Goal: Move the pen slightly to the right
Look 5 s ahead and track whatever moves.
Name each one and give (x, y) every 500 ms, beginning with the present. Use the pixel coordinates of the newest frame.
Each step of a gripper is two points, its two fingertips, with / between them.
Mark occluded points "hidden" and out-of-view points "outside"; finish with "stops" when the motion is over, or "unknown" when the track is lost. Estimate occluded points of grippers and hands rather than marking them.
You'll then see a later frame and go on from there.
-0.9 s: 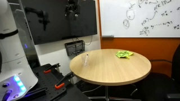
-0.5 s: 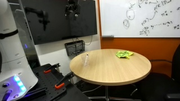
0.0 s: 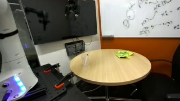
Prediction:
gripper: (75, 20)/(68, 20) (80, 29)/(73, 29) (88, 42)/(81, 41) (89, 46)/(82, 46) (88, 46)/(81, 46) (85, 48)/(79, 49) (86, 52)/(81, 52) (86, 55)/(83, 55) (87, 57)/(85, 56) (87, 58)/(85, 57) (87, 58)/(86, 57)

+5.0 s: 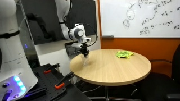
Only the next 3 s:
white pen with black tip: (85, 60) (86, 56) (88, 51) (89, 50) (89, 60) (91, 65) (93, 68)
gripper: (87, 58)/(86, 57) (87, 56)/(86, 56) (88, 47)/(87, 47) (90, 45)/(89, 45) (91, 55)/(90, 55) (92, 63)/(91, 63) (97, 61)/(93, 60)

